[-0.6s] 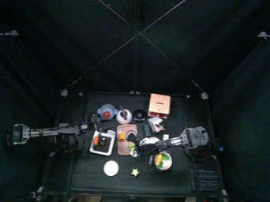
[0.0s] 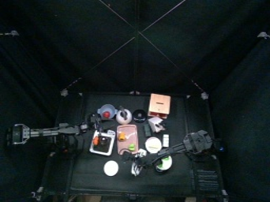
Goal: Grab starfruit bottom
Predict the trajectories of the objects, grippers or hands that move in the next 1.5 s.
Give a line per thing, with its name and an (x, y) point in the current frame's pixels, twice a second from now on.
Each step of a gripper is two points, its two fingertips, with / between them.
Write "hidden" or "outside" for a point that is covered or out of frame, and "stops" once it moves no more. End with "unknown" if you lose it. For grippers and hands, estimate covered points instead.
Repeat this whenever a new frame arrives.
right gripper: (132, 169)/(137, 155) (132, 178)/(136, 163) (133, 178)/(136, 164) (134, 177)/(136, 167)

